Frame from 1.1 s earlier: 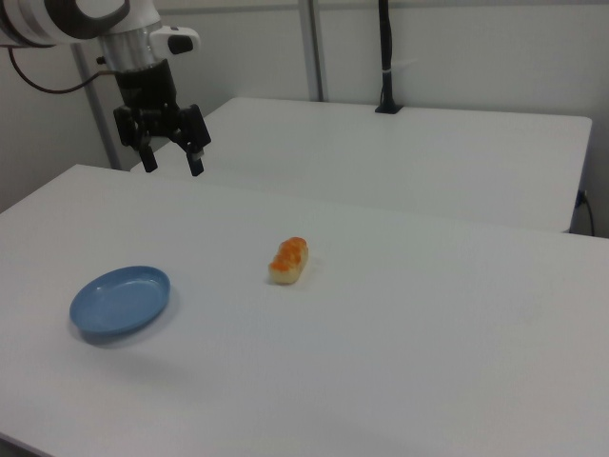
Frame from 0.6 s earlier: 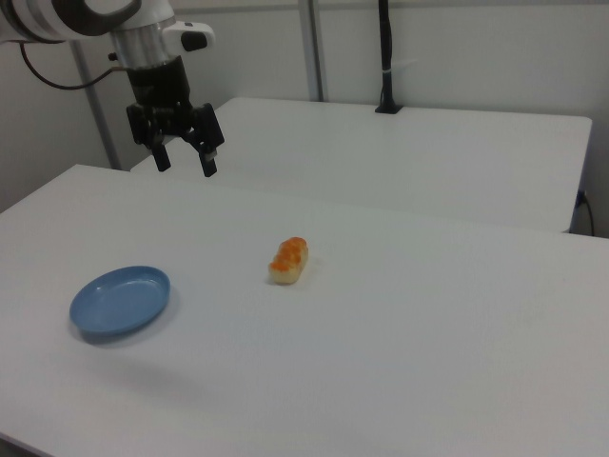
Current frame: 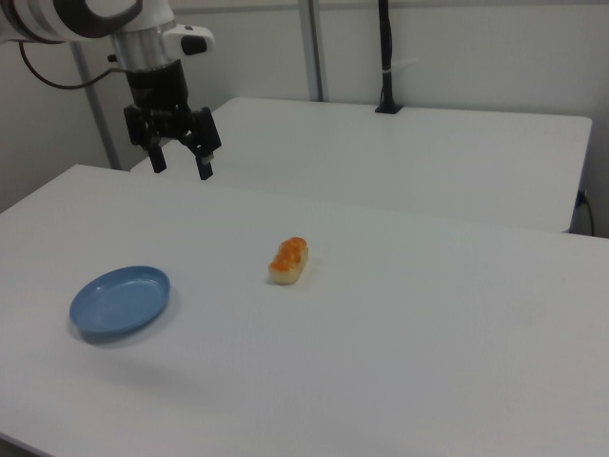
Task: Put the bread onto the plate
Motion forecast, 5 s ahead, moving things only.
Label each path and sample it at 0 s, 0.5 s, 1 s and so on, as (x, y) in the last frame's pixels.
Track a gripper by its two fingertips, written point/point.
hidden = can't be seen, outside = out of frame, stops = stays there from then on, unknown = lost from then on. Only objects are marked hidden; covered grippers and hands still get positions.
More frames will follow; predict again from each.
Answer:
orange-topped bread roll: (289, 260) (289, 260) (289, 260) (288, 259) (285, 256) (280, 255) (227, 265) (174, 275) (126, 285) (121, 293) (118, 299)
gripper: (205, 177)/(163, 171) (221, 185)/(180, 178) (271, 220)/(232, 214) (294, 256)/(258, 251) (304, 265)/(272, 260) (294, 255)/(281, 253) (228, 244)/(214, 243) (168, 274)/(154, 272) (137, 289)/(123, 287) (127, 294)/(108, 289) (140, 289)/(107, 285)

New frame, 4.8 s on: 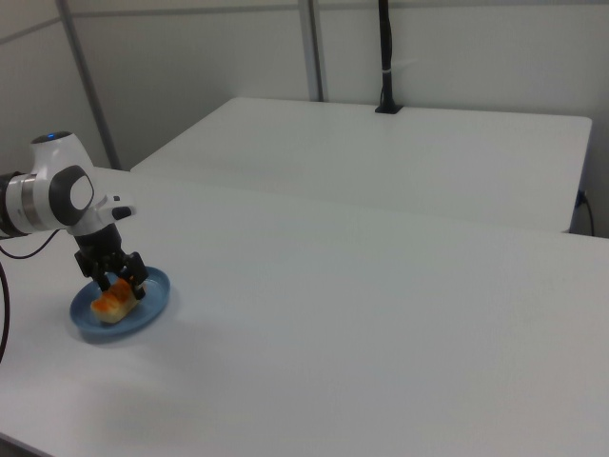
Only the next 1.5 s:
gripper: (138, 298)/(109, 294) (141, 249)/(109, 246) (173, 197)/(139, 192) (182, 183)/(144, 177)

